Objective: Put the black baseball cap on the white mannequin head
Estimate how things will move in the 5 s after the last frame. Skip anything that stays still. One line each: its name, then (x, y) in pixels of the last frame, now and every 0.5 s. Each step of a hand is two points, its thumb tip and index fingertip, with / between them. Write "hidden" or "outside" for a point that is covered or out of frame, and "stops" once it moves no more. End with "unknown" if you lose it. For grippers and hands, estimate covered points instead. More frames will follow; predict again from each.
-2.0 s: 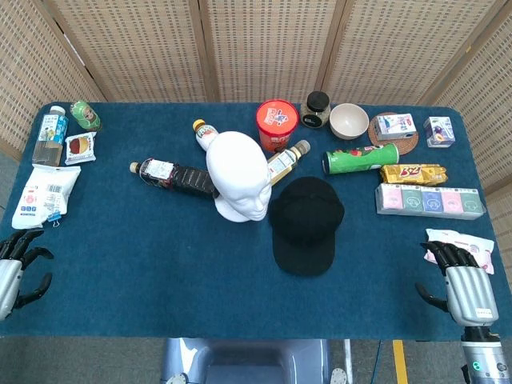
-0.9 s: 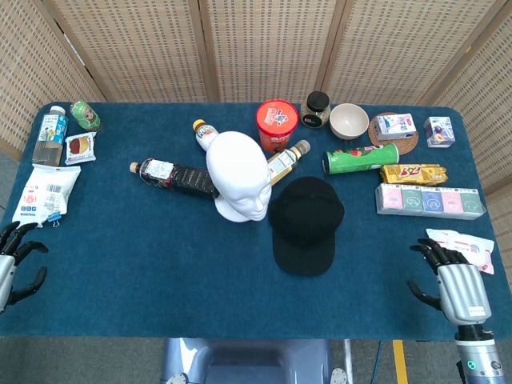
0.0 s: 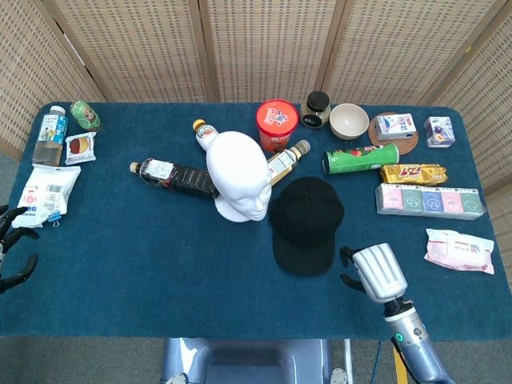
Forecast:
black baseball cap: (306, 225) (306, 225) (306, 225) (306, 225) (306, 225) (307, 224) (309, 213) (310, 199) (310, 188) (310, 182) (310, 179)
left hand: (35, 255)/(38, 237) (33, 254)/(36, 236) (27, 257)/(30, 239) (25, 258)/(28, 241) (24, 258)/(27, 241) (21, 260)/(25, 242) (21, 260)/(24, 243) (19, 261)/(22, 243) (16, 261)/(20, 244) (13, 262)/(16, 245) (10, 262)/(13, 245)
right hand: (342, 276)/(345, 265) (315, 278)/(314, 262) (301, 280)/(299, 264) (302, 277)/(299, 262) (304, 274)/(301, 260) (305, 272)/(302, 259) (312, 261)/(309, 248) (322, 242)/(319, 227) (327, 226)/(325, 206) (328, 216)/(329, 193) (330, 212)/(329, 190)

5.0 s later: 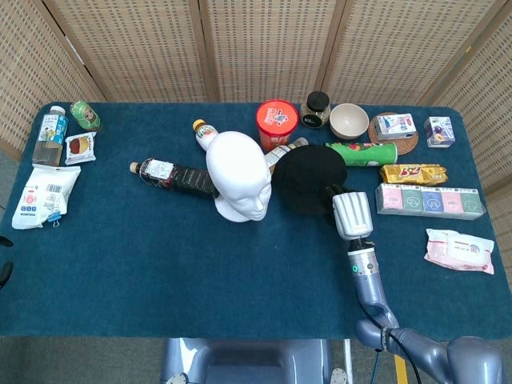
black baseball cap: (310, 179) (317, 172) (328, 151) (330, 123) (301, 102) (263, 112) (245, 121) (238, 130) (238, 142) (239, 146) (240, 150)
left hand: (10, 262)/(13, 245) (12, 262)/(15, 244) (19, 263)/(23, 245) (25, 264)/(28, 247) (25, 266)/(27, 248) (18, 268)/(20, 251) (14, 269)/(16, 253) (12, 270)/(14, 254) (14, 272)/(17, 255) stops
right hand: (330, 212)/(329, 190) (337, 205)/(334, 184) (349, 183)/(350, 164) (351, 158)/(354, 139) (322, 142)/(325, 119) (284, 149)/(281, 127) (265, 157)/(255, 136) (256, 164)/(245, 145) (254, 171)/(242, 154) (258, 177)/(246, 160) (261, 174)/(250, 158)

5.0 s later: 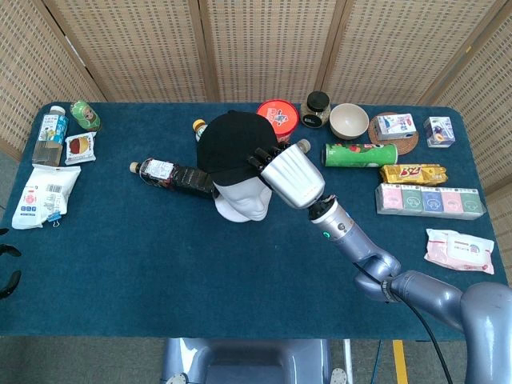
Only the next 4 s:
black baseball cap: (240, 150) (241, 155) (242, 158) stops
right hand: (261, 174)/(250, 158) (260, 182)/(249, 166) (263, 186)/(252, 172) (268, 183)/(258, 169) (269, 182)/(254, 165) (286, 180)/(266, 157) (322, 180)/(302, 151) (376, 190)/(370, 178) (420, 225)/(417, 210)

